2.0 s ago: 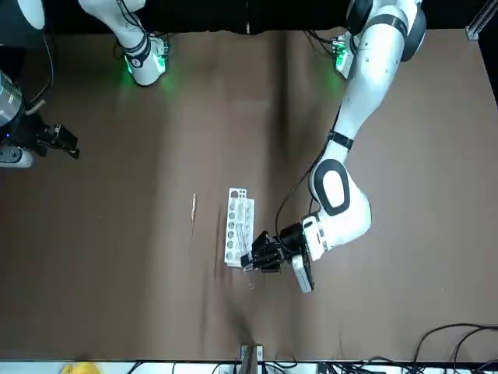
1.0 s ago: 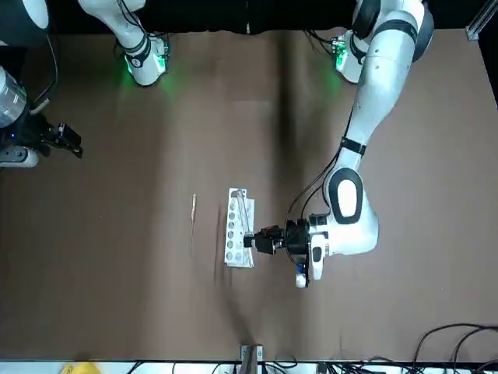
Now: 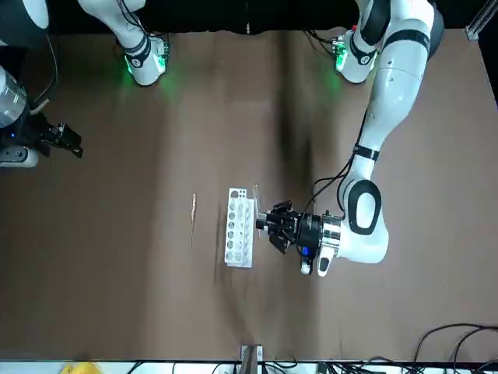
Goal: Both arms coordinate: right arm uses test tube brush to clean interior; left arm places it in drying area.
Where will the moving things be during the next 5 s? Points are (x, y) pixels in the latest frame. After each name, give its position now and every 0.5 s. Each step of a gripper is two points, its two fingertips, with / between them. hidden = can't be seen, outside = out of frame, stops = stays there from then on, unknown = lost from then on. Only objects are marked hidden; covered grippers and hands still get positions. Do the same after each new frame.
clear glass test tube: (258, 211) (262, 223) (266, 235) (269, 247) (263, 254) (255, 247) (248, 243) (247, 242) stops
right gripper: (257, 226)/(258, 221) (261, 237)/(261, 232) (265, 247)/(265, 242) (267, 258)/(267, 253) (262, 266)/(262, 261) (254, 260)/(253, 255) (247, 255)/(247, 250) (246, 255)/(246, 250) stops

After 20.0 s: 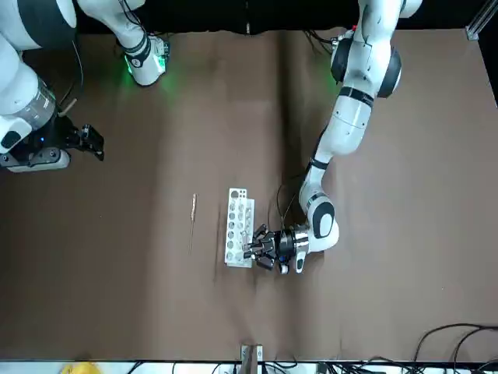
right gripper: (244, 256)/(243, 251) (244, 255)/(243, 251) (244, 255)/(243, 250) (244, 255)/(244, 250) (244, 254)/(244, 249) (244, 254)/(244, 249) (244, 255)/(244, 245) (246, 259)/(244, 236) (248, 264)/(246, 229) (252, 248)/(254, 213) (303, 224)/(313, 193)

